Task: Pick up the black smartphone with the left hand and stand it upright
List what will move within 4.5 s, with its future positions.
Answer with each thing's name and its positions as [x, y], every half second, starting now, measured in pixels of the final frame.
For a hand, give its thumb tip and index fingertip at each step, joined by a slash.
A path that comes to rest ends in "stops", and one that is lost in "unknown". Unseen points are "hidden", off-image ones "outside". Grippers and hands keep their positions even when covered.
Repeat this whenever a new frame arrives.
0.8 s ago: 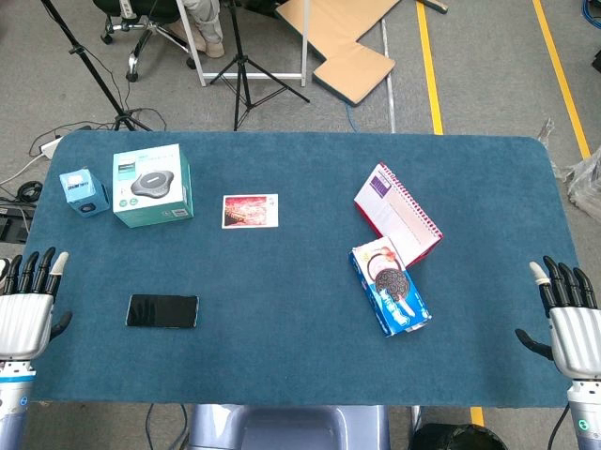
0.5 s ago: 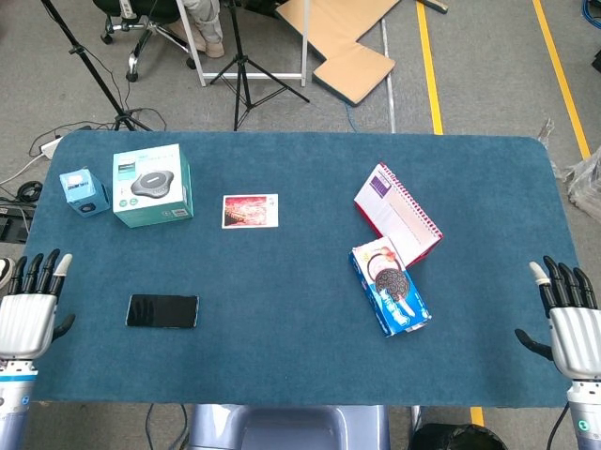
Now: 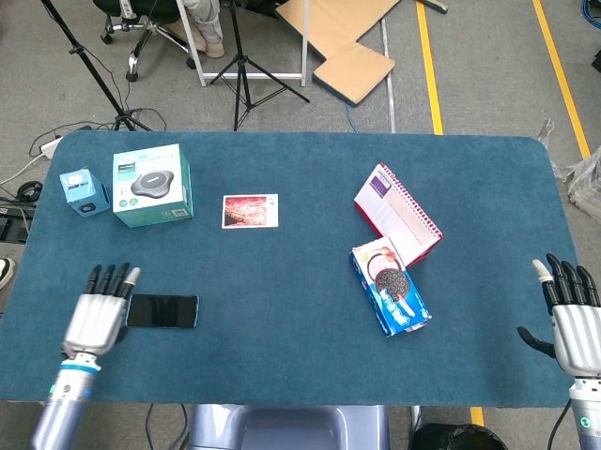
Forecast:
black smartphone: [162, 311] [162, 311] [162, 311] [162, 311] [161, 312] [185, 306] [209, 300] [226, 298] [228, 305] [225, 312]
left robot hand: [125, 330]/[137, 270] [158, 329]/[176, 275] [179, 328]/[199, 278] [181, 329]/[199, 282] [185, 328]/[199, 292] [204, 319]/[211, 280] [219, 310]/[221, 268] [223, 304]/[223, 262] [219, 307]/[220, 267] [214, 316]/[216, 276]

